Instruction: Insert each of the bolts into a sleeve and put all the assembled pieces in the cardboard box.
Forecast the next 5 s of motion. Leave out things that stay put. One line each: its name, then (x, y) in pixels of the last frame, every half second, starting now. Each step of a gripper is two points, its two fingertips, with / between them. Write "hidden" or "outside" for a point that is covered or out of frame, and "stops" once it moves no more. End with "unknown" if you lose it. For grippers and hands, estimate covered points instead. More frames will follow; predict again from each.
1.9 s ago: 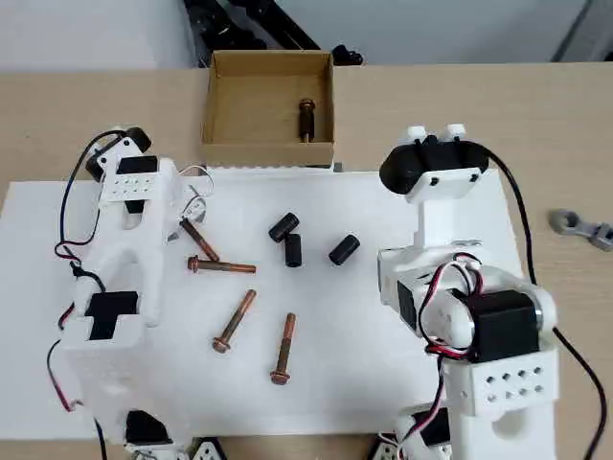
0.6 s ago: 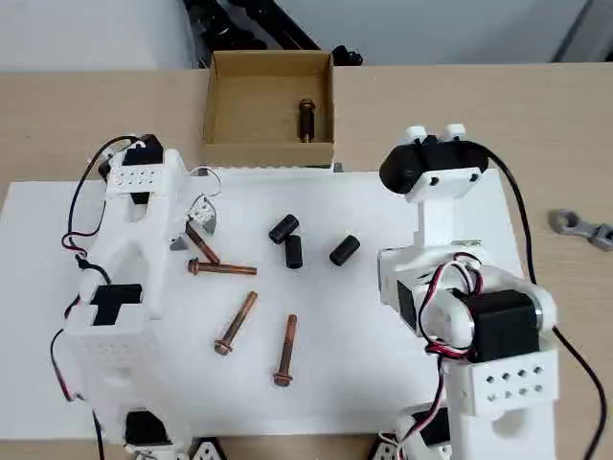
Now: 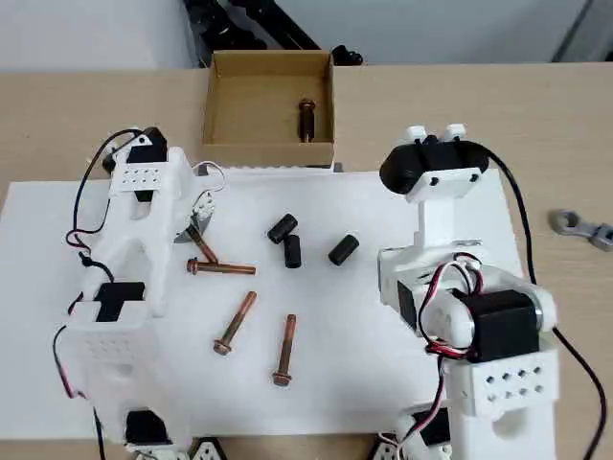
copper flange bolt: (197, 238) (186, 211) (177, 195) (172, 193) stops
black cylindrical sleeve: hidden hidden hidden hidden (392, 263) (392, 263) (392, 263) (392, 263) hidden hidden (386, 249)
black cylindrical sleeve: (283, 228) (281, 228) (281, 228) (281, 228) (281, 228) (281, 228) (281, 228) (280, 228) (268, 222) stops
black cylindrical sleeve: (292, 251) (291, 251) (290, 251) (290, 251) (290, 251) (290, 251) (290, 251) (290, 251) (280, 247) stops
left gripper: (186, 241)/(202, 231) (176, 211)/(191, 203) (169, 194)/(183, 186) (163, 190)/(178, 183) (158, 187)/(173, 181) stops
right gripper: (399, 255)/(421, 253) (368, 247)/(391, 251) (343, 239)/(371, 250) (325, 232)/(364, 250) (309, 227)/(356, 255) (313, 223)/(359, 260) (313, 226)/(357, 263) (312, 228)/(356, 262) (329, 239)/(356, 259) (332, 238)/(356, 256) (332, 228)/(353, 246)

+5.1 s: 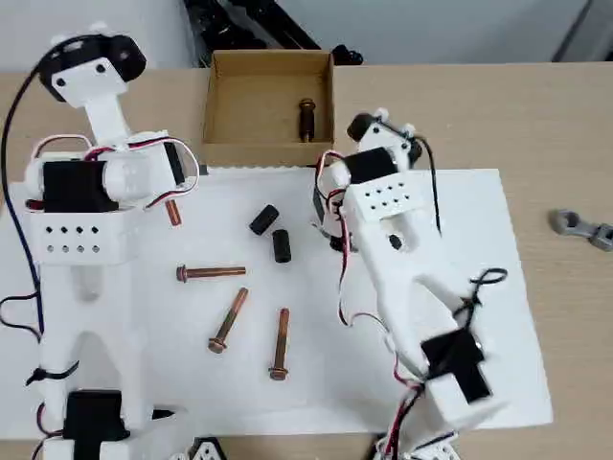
copper flange bolt: (168, 191) (173, 177) (196, 148) (243, 120) (289, 127) (329, 150) (328, 154) (345, 167) (343, 168) (340, 167) (335, 158)
black cylindrical sleeve: (344, 236) (377, 218) (386, 211) (364, 214) (350, 206) (342, 212) (341, 213) hidden hidden hidden (341, 214)
left gripper: (158, 187)/(173, 181) (162, 170)/(179, 165) (184, 139)/(203, 137) (233, 110)/(256, 110) (282, 113)/(306, 113) (324, 139)/(347, 142) (322, 141)/(345, 146) (340, 152)/(364, 158) (339, 154)/(362, 159) (335, 152)/(358, 157) (330, 142)/(352, 146)
right gripper: (332, 226)/(352, 244) (363, 221)/(387, 226) (371, 220)/(397, 216) (351, 219)/(376, 213) (336, 209)/(362, 202) (329, 218)/(351, 206) stops

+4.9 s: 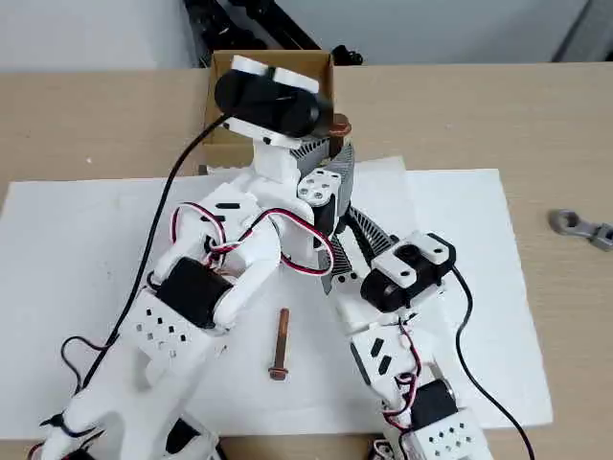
copper flange bolt: (334, 155) (339, 168) (338, 174) (337, 211) (340, 210) (317, 135) (317, 129) (316, 122) (317, 117) stops
black cylindrical sleeve: (341, 214) (341, 214) (341, 214) (338, 216) (341, 209) (317, 133) hidden hidden hidden (320, 112) (320, 112)
left gripper: (329, 140)/(351, 144) (334, 152)/(356, 157) (333, 157)/(356, 162) (332, 173)/(375, 190) (251, 149)/(269, 153) (188, 171)/(204, 168) (182, 176)/(198, 176) (175, 182)/(192, 183) (170, 188)/(187, 190) (174, 200)/(194, 198) (187, 237)/(219, 226)
right gripper: (329, 219)/(351, 208) (329, 219)/(352, 208) (329, 219)/(352, 208) (327, 222)/(349, 211) (328, 209)/(353, 201) (307, 133)/(329, 128) (306, 127)/(328, 122) (305, 120)/(327, 116) (304, 113)/(327, 110) (309, 106)/(334, 104) (329, 101)/(354, 99)

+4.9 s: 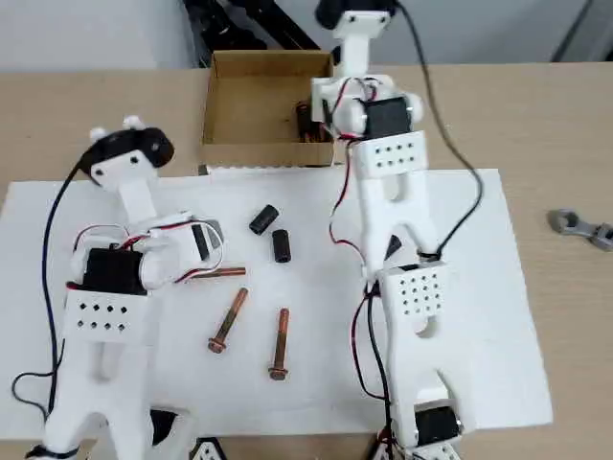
copper flange bolt: (211, 272) (211, 272) (211, 272) (211, 272) (211, 272) (211, 272) (211, 272) (213, 273) (218, 273) (211, 270) (193, 260)
copper flange bolt: (229, 321) (229, 321) (229, 321) (229, 321) (229, 321) (229, 321) (229, 321) (229, 321) (229, 321) (215, 325) (197, 327)
copper flange bolt: (281, 345) (281, 345) (281, 345) (281, 345) (281, 345) (281, 345) (281, 345) (281, 345) (281, 345) (273, 342) (257, 338)
left gripper: (187, 231)/(216, 222) (186, 259)/(231, 239) (170, 276)/(221, 252) (170, 281)/(225, 258) (176, 285)/(232, 263) (179, 288)/(232, 265) (172, 283)/(223, 256) (171, 281)/(218, 255) (179, 284)/(220, 264) (184, 272)/(213, 259) (178, 253)/(196, 246)
right gripper: (323, 102)/(348, 100) (355, 98)/(380, 98) (366, 98)/(391, 98) (375, 135)/(400, 135) (382, 200)/(407, 201) (394, 254)/(419, 254) (403, 276)/(427, 275) stops

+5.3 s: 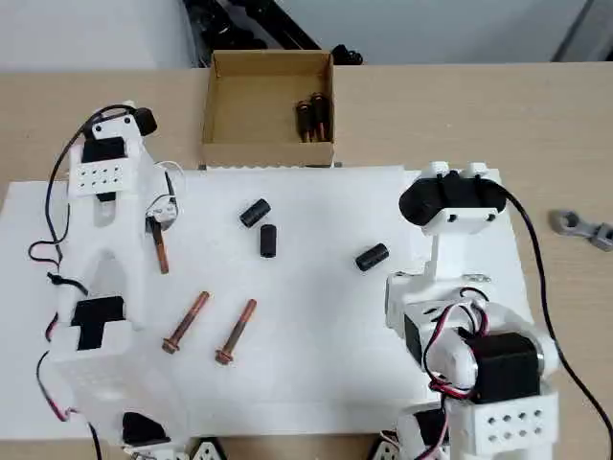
copper flange bolt: (158, 241) (153, 241) (159, 260) (153, 246) (148, 241) (148, 247) stops
left gripper: (147, 231)/(165, 227) (147, 231)/(164, 235) (153, 246)/(170, 249) (147, 232)/(163, 235) (142, 227)/(158, 230) (141, 234)/(157, 236) stops
right gripper: (404, 279)/(428, 278) (403, 279)/(427, 278) (400, 274)/(423, 278) (380, 252)/(402, 265) (360, 237)/(388, 265) (341, 224)/(379, 272) (349, 221)/(387, 275) (345, 225)/(383, 277) (342, 222)/(381, 273) (344, 227)/(381, 275) (349, 236)/(380, 278)

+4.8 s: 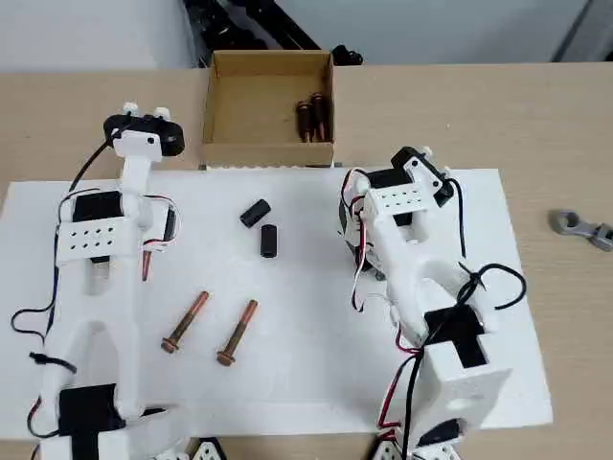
copper flange bolt: (147, 248) (147, 248) (144, 238) (133, 209) (119, 172) (156, 151) (200, 138) (254, 129) (293, 123) (306, 139) (316, 151)
black cylindrical sleeve: (372, 257) (373, 258) (373, 252) (375, 226) (392, 199) (385, 203) (374, 201) (359, 196) (344, 203) (327, 214) (313, 222)
left gripper: (141, 236)/(157, 238) (141, 236)/(157, 238) (137, 225)/(154, 227) (125, 193)/(143, 193) (108, 152)/(131, 148) (144, 131)/(168, 127) (188, 117)/(211, 113) (246, 106)/(270, 101) (288, 100)/(313, 93) (299, 116)/(328, 111) (308, 129)/(339, 126)
right gripper: (345, 233)/(380, 279) (356, 241)/(381, 276) (361, 240)/(380, 267) (364, 216)/(383, 238) (379, 202)/(405, 205) (370, 204)/(398, 203) (358, 199)/(388, 195) (342, 193)/(372, 190) (328, 203)/(357, 197) (313, 218)/(340, 206) (301, 230)/(326, 213)

